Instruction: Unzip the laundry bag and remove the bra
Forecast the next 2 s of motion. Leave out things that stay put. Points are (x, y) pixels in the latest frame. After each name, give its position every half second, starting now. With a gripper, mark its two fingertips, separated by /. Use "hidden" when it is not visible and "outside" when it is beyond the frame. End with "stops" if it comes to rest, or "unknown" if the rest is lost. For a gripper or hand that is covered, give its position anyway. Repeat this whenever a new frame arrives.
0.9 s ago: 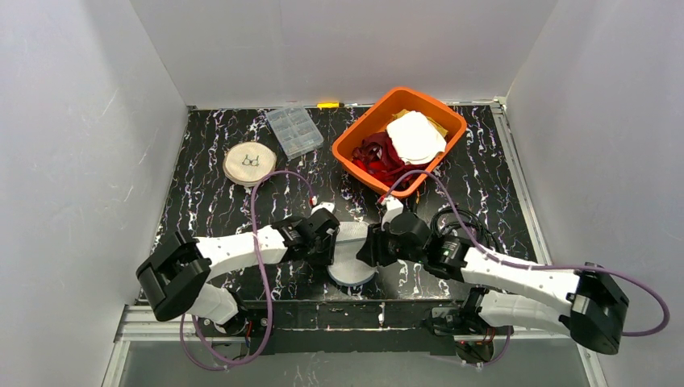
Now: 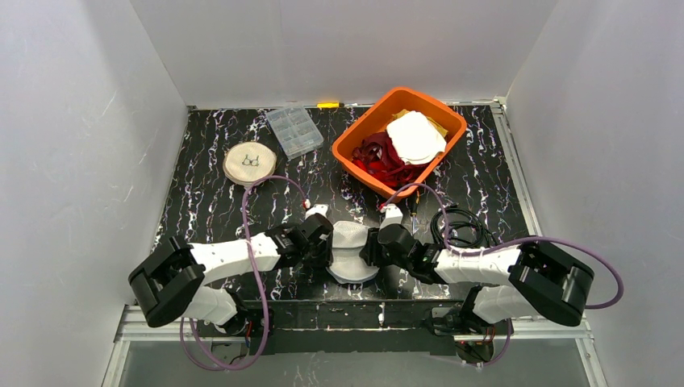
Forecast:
robot's left gripper: (322, 259)/(332, 259) (310, 256)/(327, 258) (299, 245)/(319, 248) (277, 229)/(302, 230) (266, 228)/(293, 226)
robot's right gripper: (360, 253)/(368, 252) (353, 253)/(372, 247) (368, 238)/(388, 227) (398, 229)/(424, 225) (401, 224)/(430, 224)

